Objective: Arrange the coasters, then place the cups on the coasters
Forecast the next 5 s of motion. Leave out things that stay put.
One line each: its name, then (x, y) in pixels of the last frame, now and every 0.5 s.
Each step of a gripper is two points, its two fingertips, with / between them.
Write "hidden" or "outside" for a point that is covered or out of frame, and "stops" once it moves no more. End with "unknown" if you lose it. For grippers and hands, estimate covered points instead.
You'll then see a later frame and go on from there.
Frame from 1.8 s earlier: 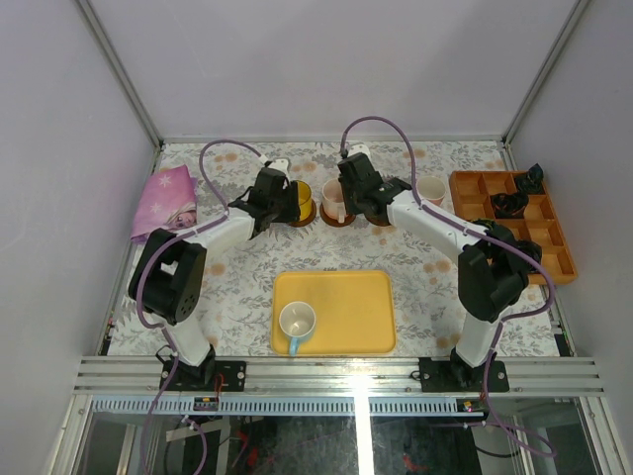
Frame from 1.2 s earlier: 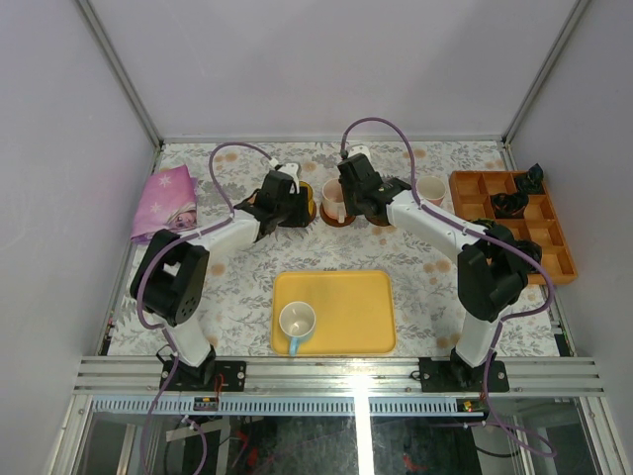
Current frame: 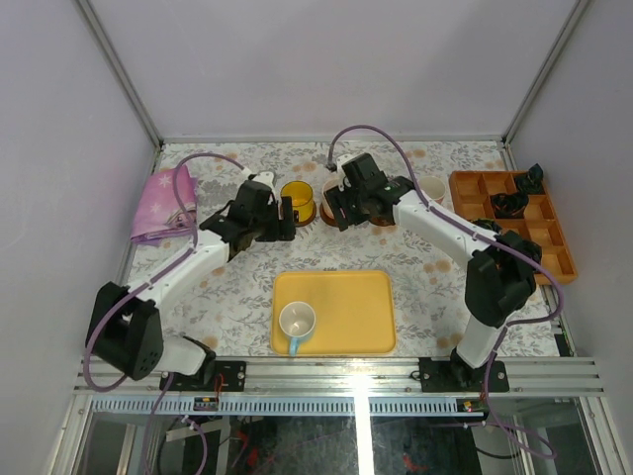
light blue mug: (298, 324) (298, 324) (298, 324) (298, 324) (298, 324) (298, 322) (303, 311) (313, 300) (322, 294) stops
robot's left gripper: (267, 230)/(293, 230) (245, 246)/(279, 240) (228, 259)/(263, 246) (221, 275)/(254, 259) (222, 283)/(254, 265) (222, 281)/(253, 263) (224, 282)/(255, 265) (248, 277)/(273, 271) (265, 269)/(288, 272) (288, 265)/(306, 274) (292, 286)/(312, 299)
robot's right gripper: (338, 223)/(356, 214) (313, 260)/(327, 245) (306, 282)/(318, 264) (303, 298)/(313, 281) (301, 310)/(309, 297) (305, 305)/(305, 304) (311, 295)/(311, 295) (330, 284)/(330, 284) (338, 281)/(340, 281) (340, 280)/(355, 273) (358, 237)/(377, 232)

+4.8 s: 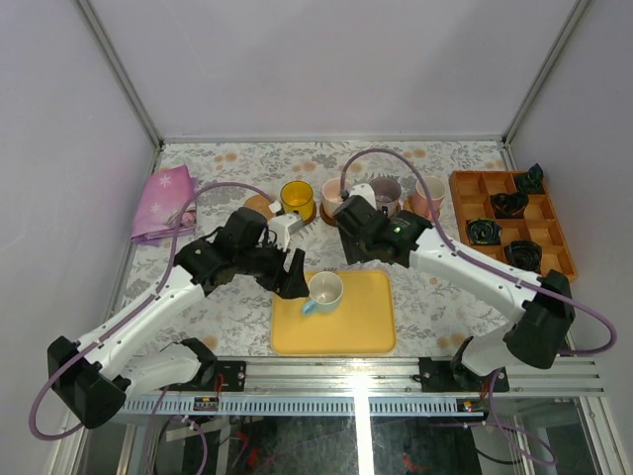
light blue mug: (325, 292) (325, 292) (325, 292) (328, 289) (329, 286) (328, 282) (321, 274) (308, 256) hidden (252, 185) (254, 187)
robot's left gripper: (291, 281)/(310, 293) (294, 296)/(316, 309) (294, 298)/(316, 311) (300, 295)/(316, 305) (306, 298)/(319, 307) (317, 303)/(319, 305) (309, 296)/(312, 297) (288, 270)/(291, 271) (251, 226)/(255, 226) (248, 211)/(251, 211) (251, 205)/(254, 205)
robot's right gripper: (352, 253)/(370, 247) (362, 229)/(381, 224) (364, 228)/(382, 223) (365, 228)/(382, 223) (363, 227)/(379, 223) (362, 230)/(378, 225) (363, 230)/(373, 226) (371, 216)/(384, 214) (388, 183)/(404, 184) (392, 165)/(410, 166) (390, 168)/(407, 169)

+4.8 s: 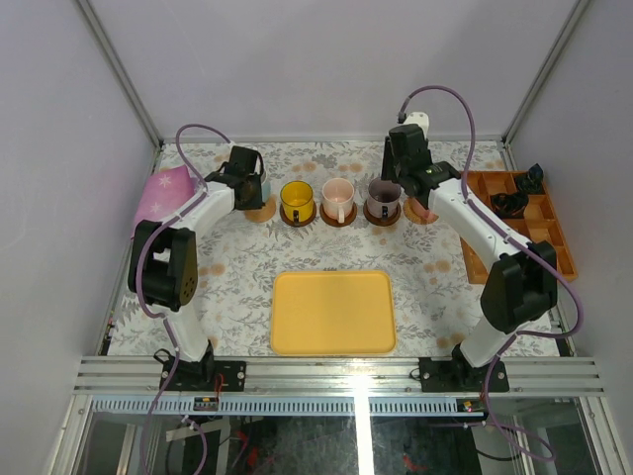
light blue mug: (254, 184) (253, 192) (254, 197) stops
robot's left gripper: (251, 205)/(255, 205) (250, 212)/(253, 212) (250, 215)/(253, 215) (250, 215)/(253, 215) (250, 215)/(253, 215) (248, 216)/(252, 216) (245, 211)/(255, 211) (237, 207)/(260, 206) (223, 187)/(258, 184) (166, 183)/(197, 166) (153, 193)/(185, 174)
robot's right gripper: (390, 168)/(408, 169) (385, 171)/(402, 171) (382, 170)/(399, 171) (382, 170)/(398, 171) (379, 172)/(395, 172) (377, 172)/(393, 172) (377, 172)/(393, 173) (376, 171)/(392, 172) (396, 165)/(420, 168) (478, 156)/(511, 174) (508, 154)/(542, 176)

